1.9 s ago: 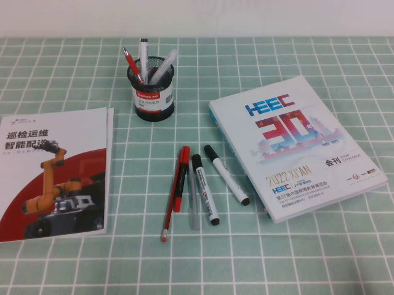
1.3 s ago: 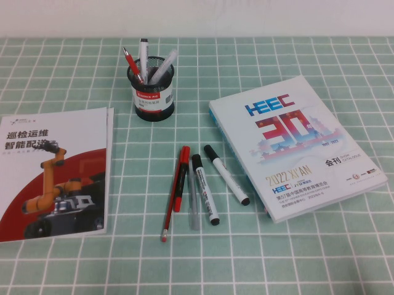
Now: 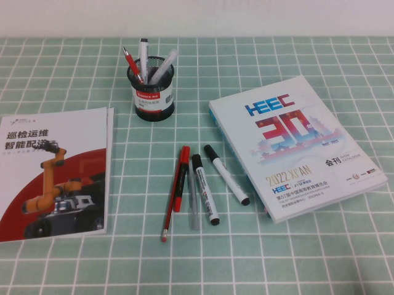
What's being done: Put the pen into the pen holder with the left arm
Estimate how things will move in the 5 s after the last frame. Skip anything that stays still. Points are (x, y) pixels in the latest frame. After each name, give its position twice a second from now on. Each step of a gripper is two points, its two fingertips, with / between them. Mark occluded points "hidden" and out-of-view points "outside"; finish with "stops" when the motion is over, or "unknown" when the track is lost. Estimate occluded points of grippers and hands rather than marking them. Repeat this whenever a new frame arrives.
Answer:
red and black pen: (181, 179) (181, 179) (181, 179) (181, 179) (181, 179) (181, 179) (181, 179) (181, 179) (183, 179) (188, 179) (191, 179)
robot's left gripper: outside (6, 230)/(6, 230) (97, 173)/(97, 173) (194, 167)/(194, 167) (190, 170)/(190, 170) (194, 178)/(194, 178) (189, 183)/(201, 187) (184, 178)/(196, 182) (186, 179)/(198, 183) (189, 187)/(200, 191) (196, 191)/(202, 194)

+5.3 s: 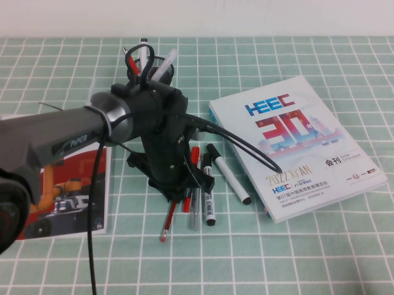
red pencil with eraser: (175, 195) (174, 195) (158, 107) (141, 18) (140, 34) (137, 42) (131, 45) (131, 62) (131, 66) stops
robot's left gripper: (197, 197)/(201, 199) (197, 194)/(198, 194) (185, 103)/(186, 104) (173, 5)/(174, 5) (170, 21)/(171, 22) (170, 37)/(172, 37) (165, 42)/(167, 42) (156, 39)/(172, 41) outside outside (16, 142)/(16, 142)

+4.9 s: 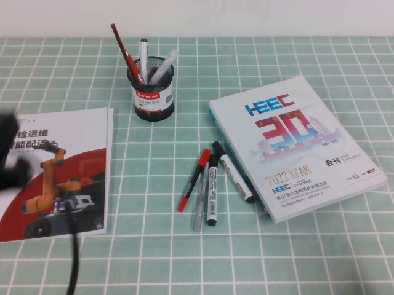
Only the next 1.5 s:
robot's left gripper: (25, 118)/(25, 118) (10, 185)/(10, 185) outside outside

